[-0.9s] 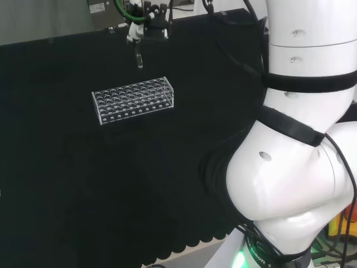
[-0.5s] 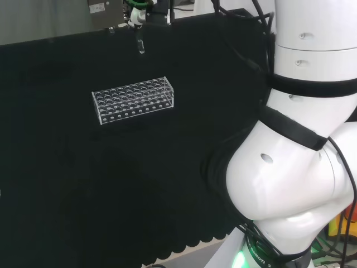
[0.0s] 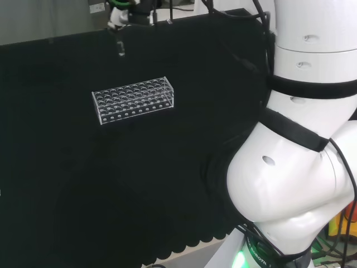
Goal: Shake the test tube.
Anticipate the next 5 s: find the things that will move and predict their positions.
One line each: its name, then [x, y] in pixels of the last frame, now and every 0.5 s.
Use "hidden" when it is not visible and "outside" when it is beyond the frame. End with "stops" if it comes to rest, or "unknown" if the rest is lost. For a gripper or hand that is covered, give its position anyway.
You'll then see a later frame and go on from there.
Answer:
clear glass test tube: [119, 42] [143, 37] [167, 32] [191, 27] [163, 34] [134, 41] [136, 42] [157, 38] [179, 34] [180, 34] [144, 42]
robot's hand: [119, 27] [101, 27] [136, 21] [191, 13] [189, 14] [145, 24] [106, 31] [128, 29] [174, 22] [183, 18] [146, 26]

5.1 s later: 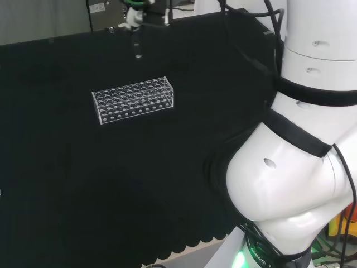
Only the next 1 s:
clear glass test tube: [136, 44] [103, 49] [112, 48]
robot's hand: [137, 28] [106, 32] [113, 33]

